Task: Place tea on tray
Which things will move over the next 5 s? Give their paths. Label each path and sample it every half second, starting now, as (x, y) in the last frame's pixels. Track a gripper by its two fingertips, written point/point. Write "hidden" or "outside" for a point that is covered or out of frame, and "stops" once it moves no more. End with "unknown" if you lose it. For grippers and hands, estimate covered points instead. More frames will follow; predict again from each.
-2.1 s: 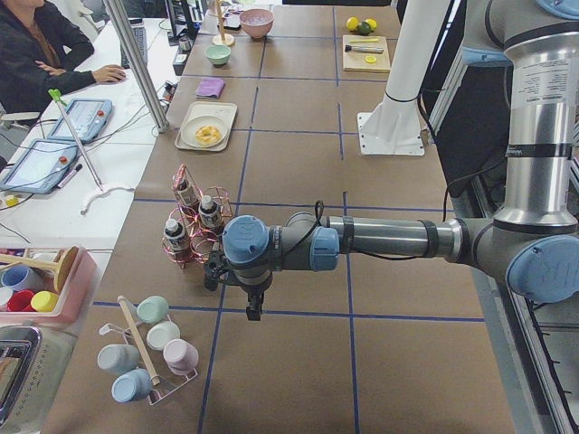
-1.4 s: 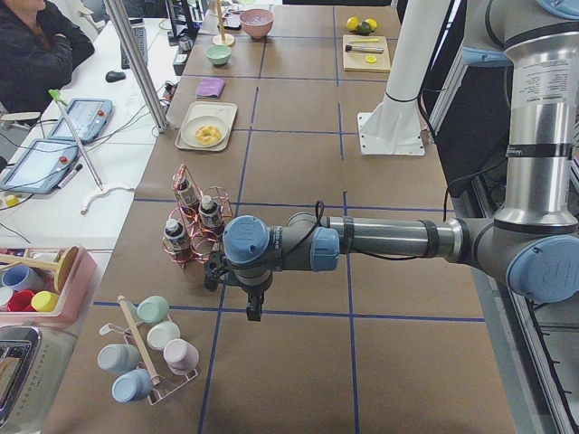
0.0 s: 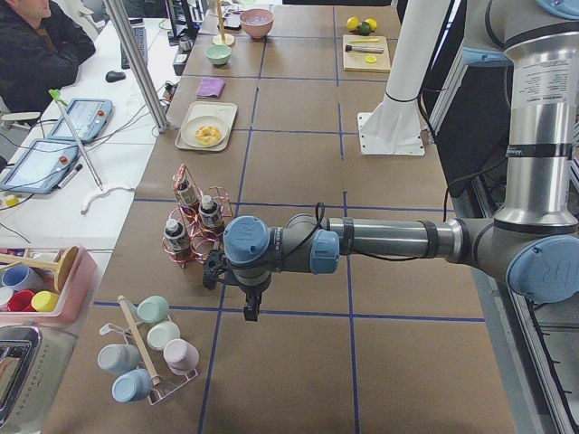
robot's left gripper: (255, 312)/(261, 278) (251, 305)/(257, 272) (228, 266)/(239, 235) (215, 232)/(225, 204) (212, 216)/(219, 191) (215, 213)/(222, 190) (209, 210)/(216, 189) (206, 212)/(212, 192) (205, 208)/(209, 198) (205, 205)/(208, 197) (203, 200)/(206, 192)

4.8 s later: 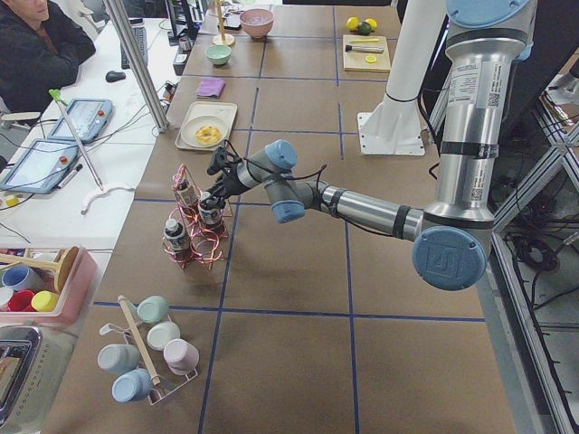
dark tea bottle with white cap: (211, 213) (208, 209) (204, 204) (211, 190) (228, 166) (245, 142) (260, 125) (273, 117) (286, 110) stops
robot's left gripper: (204, 203)/(207, 195) (202, 196)/(205, 188) (198, 192)/(201, 184) (193, 184)/(196, 176) (213, 164)/(216, 155) (230, 133)/(232, 125) (257, 104)/(259, 98) (275, 92)/(276, 87) (281, 92)/(282, 87) stops

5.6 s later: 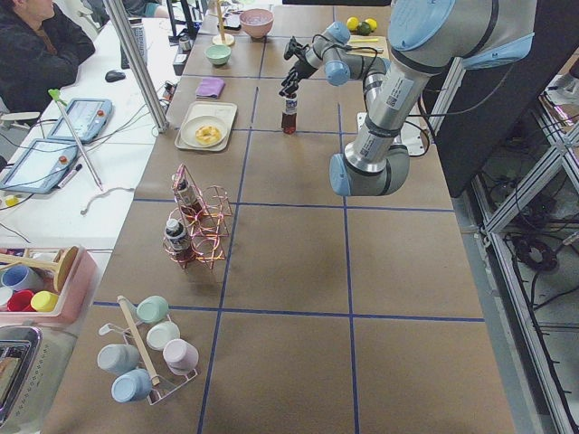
robot's left gripper: (281, 95)/(283, 87) (281, 90)/(285, 75) (269, 103)/(274, 87) (262, 138)/(269, 121) (268, 186)/(276, 167) (271, 234)/(281, 210) (270, 264)/(282, 238) stops
robot's right gripper: outside outside outside (268, 7)/(268, 2) (271, 23)/(273, 17) (277, 34)/(278, 27) (277, 48)/(279, 41) (279, 66)/(281, 57) (282, 87)/(283, 75) (281, 92)/(283, 79) (284, 94)/(285, 82)

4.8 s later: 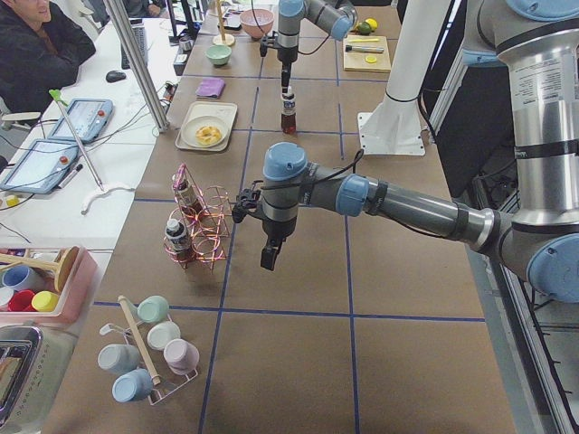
dark tea bottle with white cap: (289, 111) (289, 111) (289, 111) (285, 106) (280, 100) (259, 93) (238, 85) (219, 85) (210, 88) (211, 91) (212, 93)
robot's right gripper: (283, 93)/(284, 80) (285, 95)/(286, 84) (285, 95)/(286, 86) (286, 94)/(286, 89) (279, 79)/(280, 74) (254, 58)/(256, 54) (230, 60)/(232, 56) (209, 66)/(211, 62) (203, 68)/(206, 63) (205, 72)/(207, 67) (206, 74)/(209, 69)

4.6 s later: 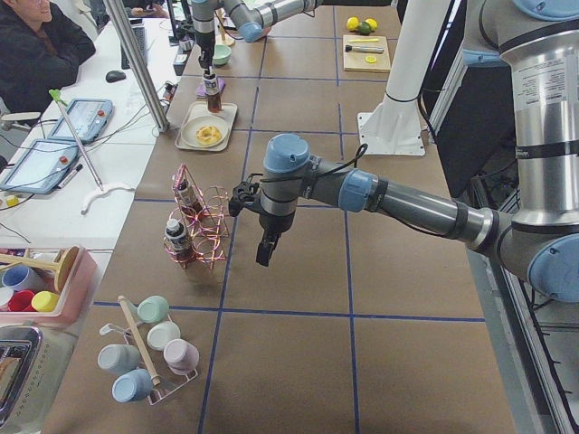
robot's left gripper: (264, 264)/(276, 237) (264, 264)/(276, 237) (264, 264)/(276, 237) (264, 264)/(276, 237) (263, 263)/(275, 237) (263, 264)/(275, 237) (265, 267)/(276, 240) (268, 272)/(279, 244) (274, 290)/(281, 260) (278, 305)/(280, 272) (277, 318)/(281, 284)
robot's right gripper: (206, 73)/(208, 68) (206, 74)/(208, 69) (206, 75)/(208, 70) (205, 76)/(208, 69) (204, 76)/(208, 63) (211, 55)/(215, 46) (252, 27)/(252, 18) (277, 8)/(275, 0) (282, 5)/outside (292, 6)/(292, 0) (294, 7)/(295, 2)

